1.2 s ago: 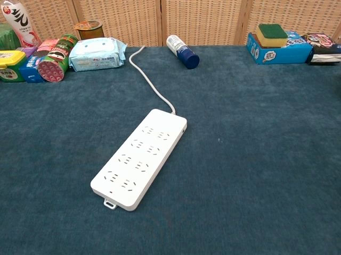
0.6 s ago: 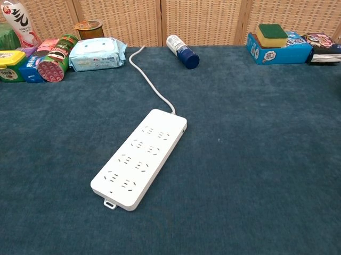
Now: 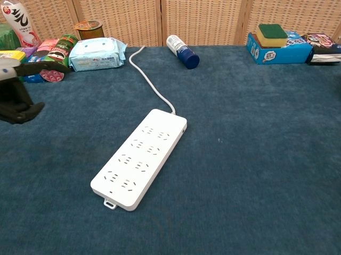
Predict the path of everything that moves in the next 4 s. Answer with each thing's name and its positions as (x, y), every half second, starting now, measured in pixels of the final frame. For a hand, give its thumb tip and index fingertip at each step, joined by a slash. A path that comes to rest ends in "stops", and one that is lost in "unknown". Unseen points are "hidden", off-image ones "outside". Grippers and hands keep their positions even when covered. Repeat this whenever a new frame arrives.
robot hand: (43, 104)/(70, 71) (115, 118)/(132, 112) (132, 122)/(147, 116) (141, 125)/(154, 120) (145, 126)/(157, 121) (147, 127)/(159, 122) (148, 127)/(160, 123) (148, 119)/(160, 113) (147, 105)/(160, 97)

